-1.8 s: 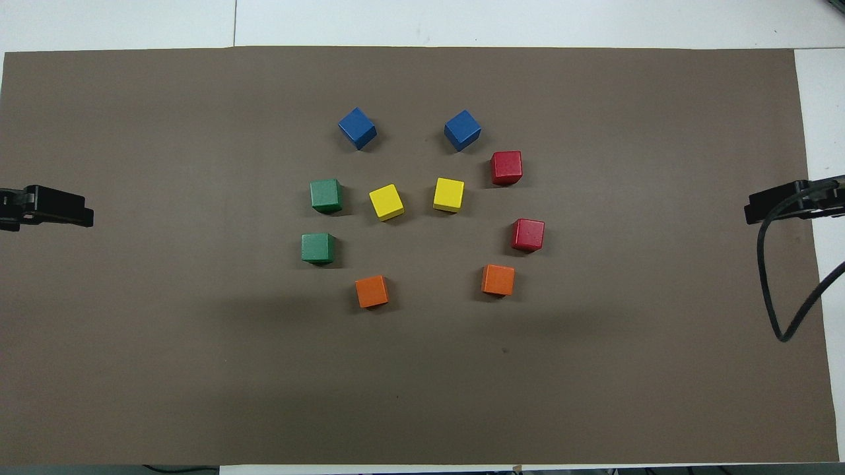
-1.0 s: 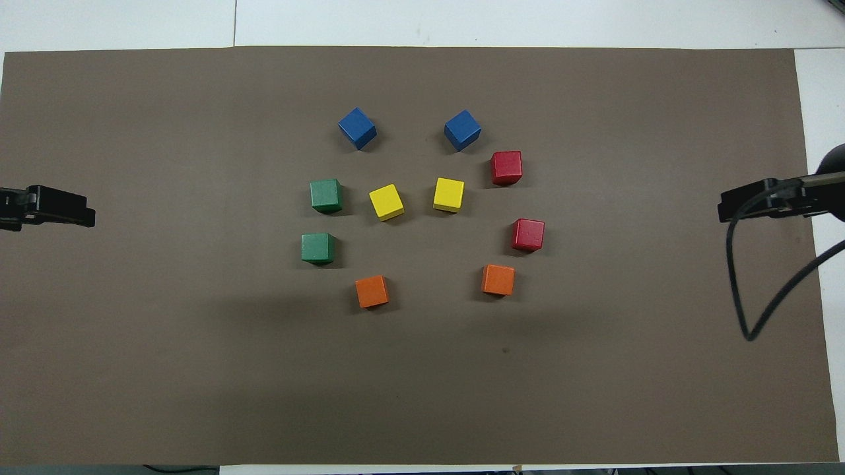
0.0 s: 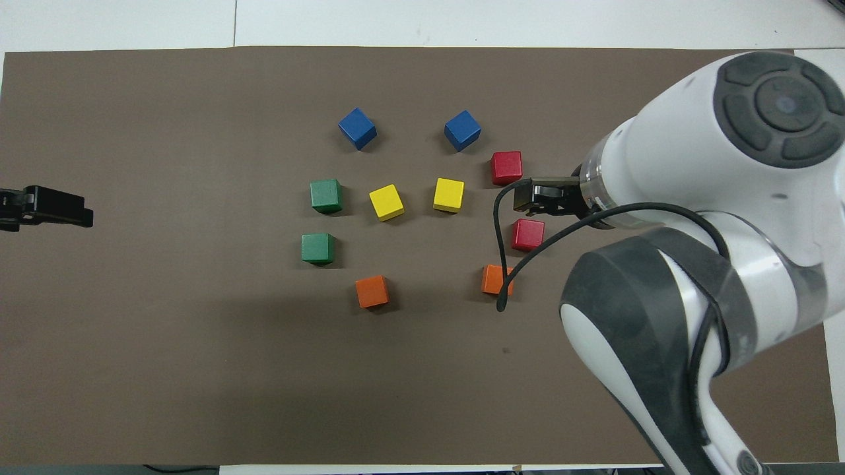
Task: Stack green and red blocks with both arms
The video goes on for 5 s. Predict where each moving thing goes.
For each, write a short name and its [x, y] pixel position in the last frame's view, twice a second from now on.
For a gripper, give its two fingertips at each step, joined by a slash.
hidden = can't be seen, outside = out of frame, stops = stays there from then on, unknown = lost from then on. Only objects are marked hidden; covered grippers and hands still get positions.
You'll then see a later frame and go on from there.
red block: [528, 235] [528, 235] [528, 235] [528, 235] [528, 235] [528, 235] [528, 235] [532, 237] [623, 216] [674, 209] [671, 217]
robot's left gripper: [84, 217]/[14, 223] [84, 217]/[14, 223] [88, 217]/[18, 222] [88, 217]/[18, 222] [87, 217]/[17, 222] [86, 217]/[16, 222] [106, 228]/[39, 234] [255, 230]/[200, 238] [314, 230]/[265, 235] [338, 239]/[291, 241] [339, 241]/[293, 241]
robot's right gripper: [600, 214]/[533, 208] [574, 207]/[515, 199] [581, 224]/[526, 212] [577, 232]/[525, 221] [570, 232]/[521, 221] [565, 233]/[518, 222] [557, 232]/[511, 222] [544, 235]/[519, 230] [648, 196]/[620, 197] [695, 203]/[668, 207] [685, 209]/[659, 214]

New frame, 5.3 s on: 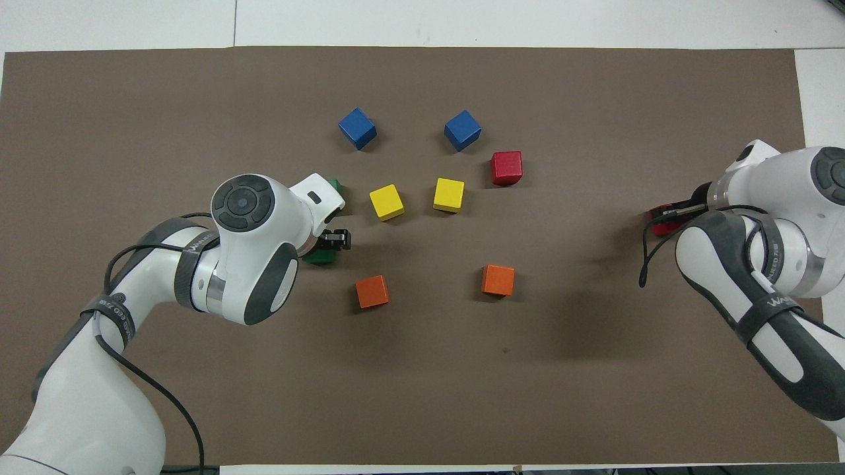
green block: [317, 248] [286, 242] [195, 239] [111, 264] [116, 280] [123, 278] stops
robot's left gripper: [337, 242]/[299, 242] [328, 242]/[302, 243] [208, 229]/[177, 232] [105, 263]/[76, 262] [128, 276]/[102, 275] [135, 273]/[109, 272] [136, 271]/[103, 268] [140, 222]/[87, 217] [269, 192]/[215, 195] [319, 191]/[270, 195] [341, 189]/[294, 194]
robot's right gripper: [683, 212]/[657, 217] [691, 212]/[651, 218] [703, 201]/[654, 207] [655, 173]/[599, 172] [573, 166]/[521, 159] [563, 154]/[513, 146] [553, 150]/[505, 144] [544, 153]/[496, 153] [534, 164]/[489, 166] [533, 164]/[488, 166] [524, 167]/[498, 168]

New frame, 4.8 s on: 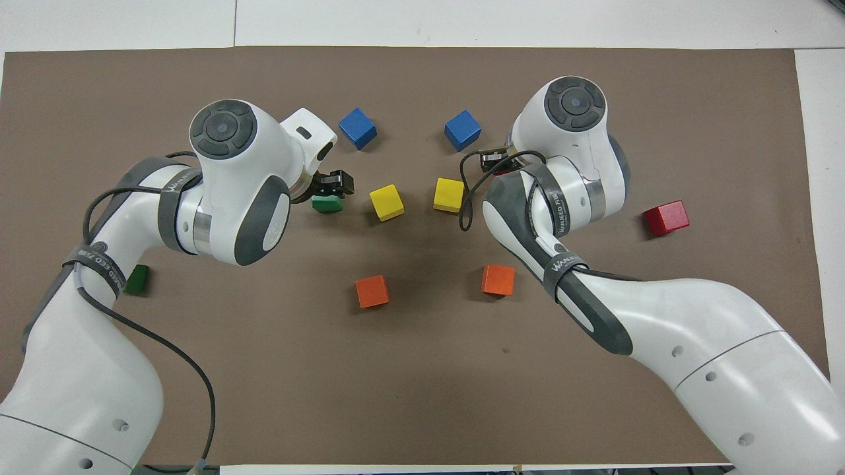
red block: [507, 168] hidden [663, 177] [693, 189] [691, 198] [682, 203] [682, 204] [681, 205] stops
green block: [326, 195] [326, 195] [326, 195] [325, 197] [275, 194] [165, 199] [109, 228] [95, 256] [102, 266] stops
robot's left gripper: [339, 190]/[291, 194] [343, 188]/[298, 193] [344, 187]/[299, 191] [337, 193]/[312, 195] [311, 183]/[284, 186] [168, 195]/[136, 197] [107, 232]/[79, 229] [109, 256]/[82, 252] [116, 266]/[89, 263] stops
robot's right gripper: [523, 167]/[496, 168] [543, 166]/[516, 168] [658, 168]/[628, 174] [718, 184]/[689, 193] [702, 197]/[675, 207] [695, 200]/[668, 209] [695, 201]/[668, 209] [695, 201]/[668, 207] [692, 204]/[665, 211] stops

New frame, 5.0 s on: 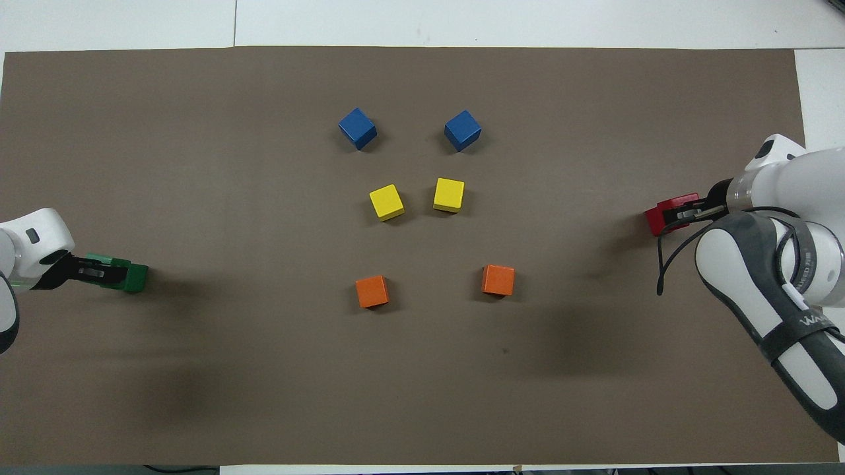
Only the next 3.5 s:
robot's left gripper: [119, 270]/[92, 265] [122, 271]/[77, 262] [79, 246]/[26, 235] [58, 208]/outside [63, 219]/outside [53, 238]/outside [57, 260]/outside [64, 255]/outside
robot's right gripper: [694, 208]/[666, 215] [694, 209]/[666, 216] [707, 205]/[661, 216] [732, 185]/[679, 195] [775, 189]/[707, 198] [824, 214]/[749, 224] stops

